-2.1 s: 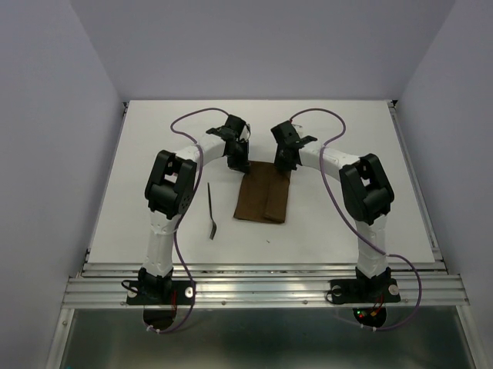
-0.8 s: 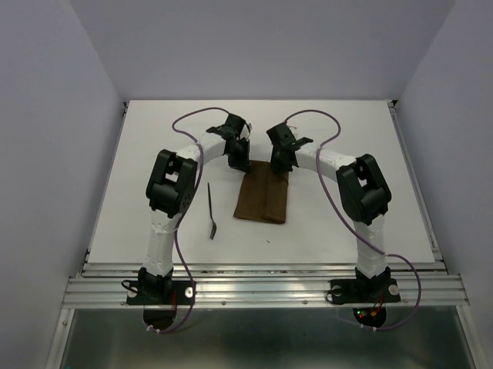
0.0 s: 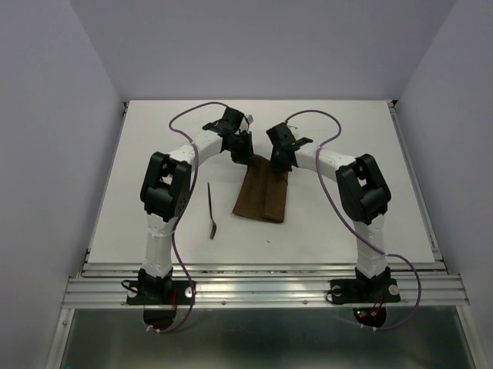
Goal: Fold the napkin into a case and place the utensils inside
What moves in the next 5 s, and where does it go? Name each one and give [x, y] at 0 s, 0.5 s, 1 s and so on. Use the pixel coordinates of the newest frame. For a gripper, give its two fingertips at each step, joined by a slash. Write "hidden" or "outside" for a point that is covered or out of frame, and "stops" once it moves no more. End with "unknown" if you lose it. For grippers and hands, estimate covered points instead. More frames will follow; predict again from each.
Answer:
robot's left gripper: [256, 165]/[256, 165] [264, 163]/[264, 163] [262, 168]/[262, 168] [245, 170]/[258, 168] [242, 169]/[252, 168] [252, 169]/[252, 169] stops
robot's right gripper: [275, 169]/[275, 169] [275, 169]/[275, 169] [274, 169]/[274, 169] [274, 169]/[274, 169] [274, 169]/[274, 169] [274, 169]/[274, 169] [279, 159]/[280, 160] [283, 161]/[289, 163] [281, 162]/[281, 162] [277, 167]/[278, 167] [276, 166]/[276, 166]

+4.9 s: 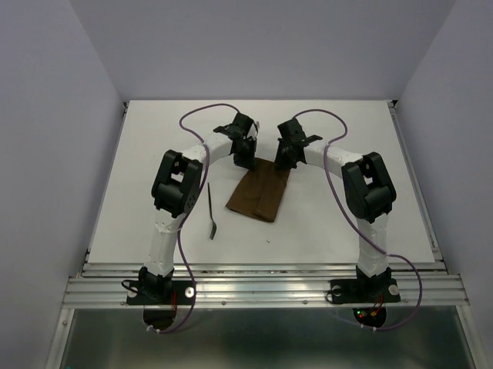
robot's left gripper: [254, 169]/[254, 169] [255, 169]/[255, 169] [258, 169]/[258, 169] [258, 169]/[258, 169] [259, 169]/[259, 169] [259, 169]/[259, 169] [259, 169]/[259, 169] [259, 169]/[259, 169] [262, 168]/[262, 168] [272, 161]/[272, 161] [271, 164]/[271, 164]
robot's right gripper: [277, 166]/[277, 166] [275, 166]/[275, 166] [274, 165]/[274, 165] [273, 166]/[276, 166] [275, 157]/[282, 159] [283, 155]/[291, 157] [292, 166]/[292, 166] [285, 169]/[285, 169] stops

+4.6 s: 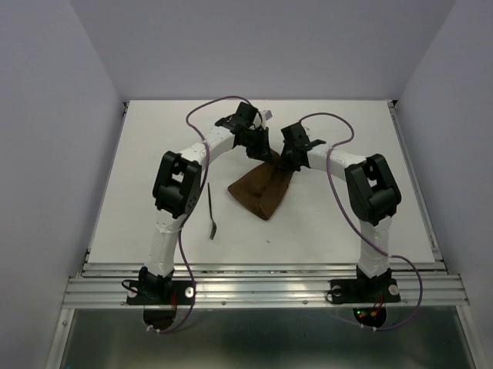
brown napkin: [263, 185] [264, 188] [265, 191] [266, 192] [265, 191] [262, 190] [261, 193] [262, 194] [263, 195] stops
robot's left gripper: [273, 161]/[273, 161] [271, 164]/[271, 164] [275, 174]/[275, 174] [278, 175]/[278, 175] [275, 173]/[275, 173] [253, 163]/[262, 163] [251, 170]/[260, 170] [261, 171]/[262, 171] [263, 171]/[263, 171] [276, 173]/[276, 173] [281, 171]/[281, 171]
robot's right gripper: [282, 168]/[282, 168] [281, 168]/[281, 168] [281, 168]/[281, 168] [281, 168]/[281, 168] [286, 170]/[286, 170] [285, 171]/[285, 171] [288, 182]/[288, 182] stops

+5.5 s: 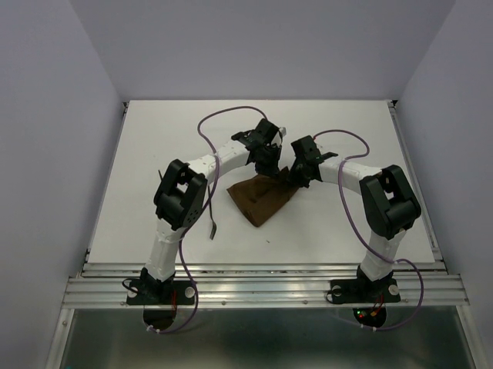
robot's left gripper: [277, 177]/[277, 177] [285, 184]/[285, 184] [286, 189]/[286, 189] [275, 185]/[285, 186] [260, 170]/[271, 170] [255, 169]/[269, 169] [261, 170]/[271, 170] [269, 172]/[269, 172] [270, 169]/[270, 169] [282, 174]/[282, 174] [286, 179]/[286, 179]

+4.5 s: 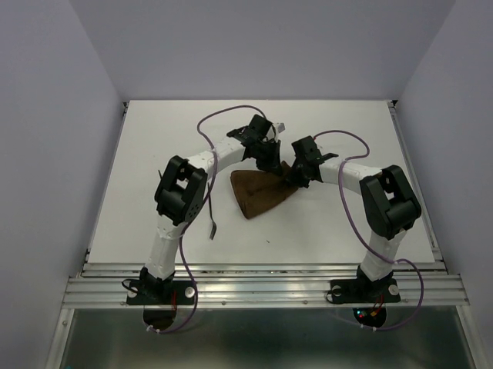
robot's left gripper: [282, 174]/[282, 174] [286, 179]/[286, 179] [273, 175]/[279, 176] [255, 169]/[257, 169] [255, 208]/[255, 208] [250, 203]/[250, 203] [247, 208]/[247, 208] [243, 166]/[253, 166] [244, 165]/[261, 167] [249, 175]/[259, 177] [255, 177]/[255, 177]

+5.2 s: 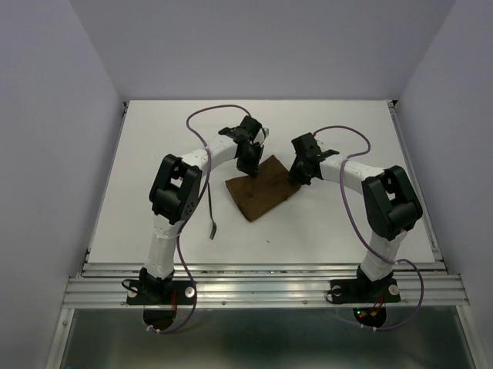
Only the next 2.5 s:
brown napkin: [263, 189] [268, 193] [271, 198] [272, 200] stops
robot's left gripper: [256, 176]/[256, 176] [267, 181]/[267, 181] [267, 185]/[267, 185] stops
robot's right gripper: [291, 180]/[291, 180] [290, 182]/[290, 182] [287, 183]/[287, 183] [272, 187]/[272, 187] [272, 195]/[272, 195] [305, 176]/[305, 176]

